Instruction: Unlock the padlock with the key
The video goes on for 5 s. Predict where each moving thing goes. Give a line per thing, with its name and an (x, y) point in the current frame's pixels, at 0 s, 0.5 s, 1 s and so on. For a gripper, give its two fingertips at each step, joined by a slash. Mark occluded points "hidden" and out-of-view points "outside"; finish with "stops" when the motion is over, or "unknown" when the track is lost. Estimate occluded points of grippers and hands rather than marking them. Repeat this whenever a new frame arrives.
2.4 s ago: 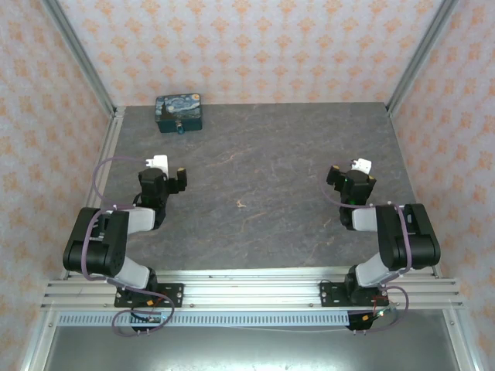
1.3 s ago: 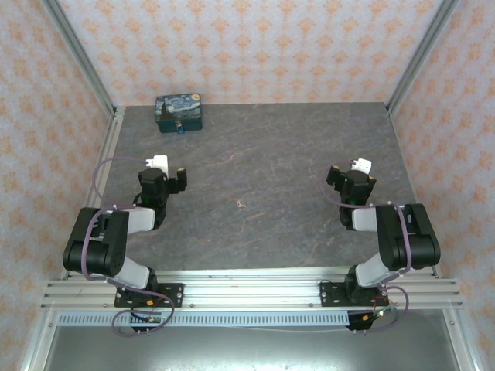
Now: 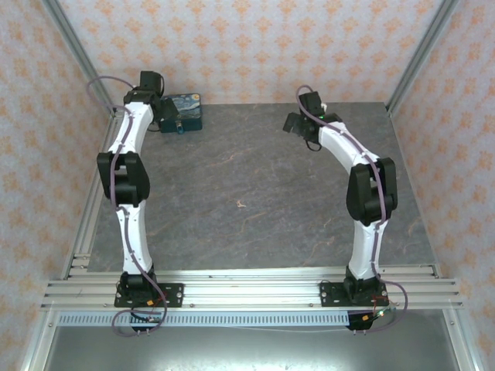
teal Starry Night tin box: (179, 113) (186, 112) (193, 112) (200, 118) (206, 133) (212, 145) (226, 142) (251, 150) (263, 154) stops
small teal padlock: (180, 130) (189, 129) (197, 128) (206, 134) (213, 150) (219, 162) (226, 160) (249, 169) (259, 173) stops
robot's left gripper: (145, 124)/(168, 113) (151, 122)/(166, 110) (166, 112)/(170, 108) (188, 129)/(191, 126) (188, 157)/(196, 153) (182, 159)/(193, 152) (202, 146)/(210, 142) (233, 155)/(245, 152) (213, 156)/(229, 153) (218, 198)/(227, 194) (231, 203)/(237, 200)
robot's right gripper: (292, 125)/(316, 134) (288, 135)/(311, 143) (288, 142)/(310, 150) (289, 145)/(311, 154) (272, 138)/(293, 146) (226, 132)/(246, 138) (240, 139)/(252, 142) (275, 151)/(291, 156) (278, 145)/(298, 151) (288, 185)/(307, 192) (287, 190)/(306, 198)

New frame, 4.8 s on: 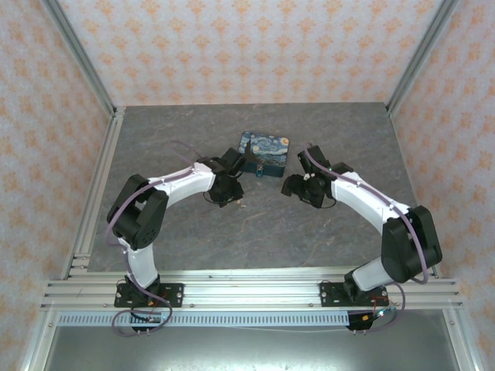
small silver keys on a ring: (241, 204) (241, 204) (241, 204) (241, 204) hidden (247, 203) (248, 193) (249, 176) (250, 162) stops
robot's left gripper: (228, 201)/(236, 198) (232, 202)/(238, 199) (235, 204)/(239, 202) (239, 201)/(239, 201) (242, 201)/(242, 201) (245, 201)/(245, 201) (246, 192)/(246, 192) (244, 165)/(244, 165) stops
robot's right gripper: (287, 192)/(306, 200) (287, 191)/(306, 199) (286, 192)/(305, 199) (286, 193)/(305, 201) (284, 196)/(302, 205) (279, 193)/(295, 205) (278, 187)/(289, 198) (272, 154)/(279, 162) (263, 152)/(268, 158) (253, 157)/(258, 161) (252, 158)/(254, 160)

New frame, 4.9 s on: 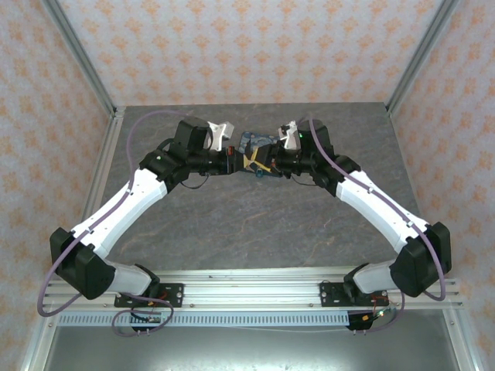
small silver keys on a ring: (250, 162) (251, 161) (255, 162) (251, 172) (257, 155) (256, 159) (256, 158) (254, 158) stops
robot's left gripper: (246, 162)/(246, 162) (241, 163)/(248, 162) (222, 175)/(236, 178) (244, 156)/(251, 159) (250, 159)/(255, 160) (250, 157)/(253, 158) (253, 160)/(254, 160) (251, 160)/(251, 160) (248, 152)/(248, 152) stops
robot's right gripper: (252, 158)/(255, 160) (252, 158)/(252, 158) (256, 160)/(256, 160) (252, 165)/(252, 165) (258, 149)/(258, 149) (257, 152)/(257, 152) (257, 152)/(257, 152) (255, 147)/(262, 150) (255, 138)/(260, 144) (251, 137)/(255, 143) (253, 142)/(257, 148)

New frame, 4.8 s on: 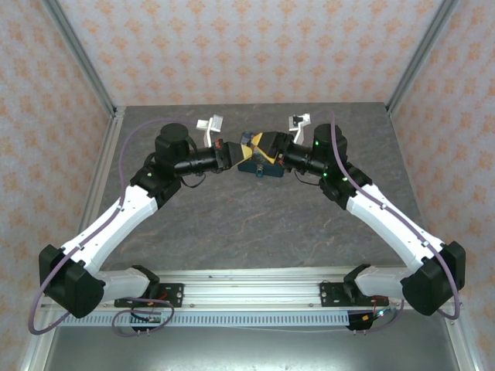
robot's left gripper: (250, 152)/(250, 152) (251, 152)/(251, 152) (243, 159)/(247, 158) (240, 154)/(243, 153) (245, 147)/(246, 146) (246, 146)/(246, 146) (246, 154)/(246, 154) stops
robot's right gripper: (254, 141)/(259, 147) (251, 145)/(253, 147) (250, 150)/(250, 150) (249, 148)/(249, 148) (245, 141)/(245, 141) stops

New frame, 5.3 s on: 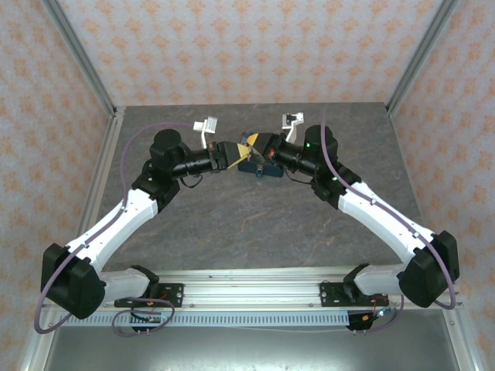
small silver keys on a ring: (250, 153) (249, 152) (249, 152) (250, 153) (249, 154) (248, 154) (248, 154) (245, 154) (229, 156) (224, 167) (220, 177)
robot's left gripper: (246, 152)/(248, 150) (245, 150)/(246, 148) (245, 151)/(247, 149) (246, 152)/(247, 151) (246, 151)/(247, 151) (246, 153)/(247, 152) (245, 152)/(246, 151) (244, 152)/(244, 152) (223, 158)/(223, 158) (220, 164)/(220, 164) (218, 182)/(218, 182)
robot's right gripper: (249, 140)/(249, 140) (248, 142)/(248, 142) (248, 141)/(248, 141) (249, 140)/(249, 140) (248, 140)/(248, 140) (247, 142)/(247, 142) (248, 141)/(248, 141) (247, 141)/(248, 142) (265, 149)/(277, 157) (258, 178)/(272, 182) (255, 175)/(267, 178)

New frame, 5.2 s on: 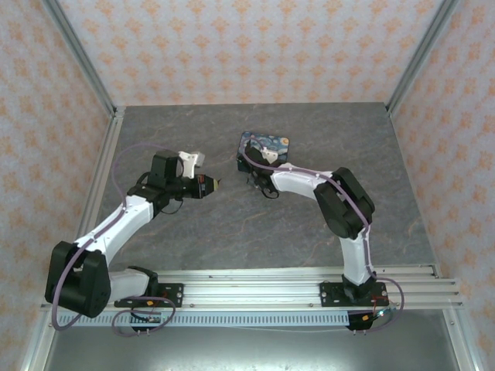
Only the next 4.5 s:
teal Starry Night tin box: (263, 154) (263, 153) (264, 152) (263, 153) (259, 160) (255, 166) (254, 168) (254, 169) stops
small silver keys on a ring: (218, 182) (217, 185) (215, 189) (217, 193) (221, 196) (226, 199) (230, 195) (239, 189) (244, 186) (247, 184)
robot's left gripper: (216, 184)/(216, 184) (214, 188)/(214, 188) (214, 190)/(214, 190) (211, 194)/(211, 194) (224, 202)/(224, 202) (224, 199)/(224, 199) (228, 198)/(228, 198) (236, 193)/(236, 193) (242, 189)/(242, 189) (244, 187)/(244, 187)
robot's right gripper: (256, 176)/(268, 179) (254, 174)/(266, 176) (260, 171)/(265, 172) (256, 172)/(260, 172) (251, 184)/(254, 185) (249, 182)/(253, 184) (246, 182)/(249, 184) (246, 177)/(249, 179) stops

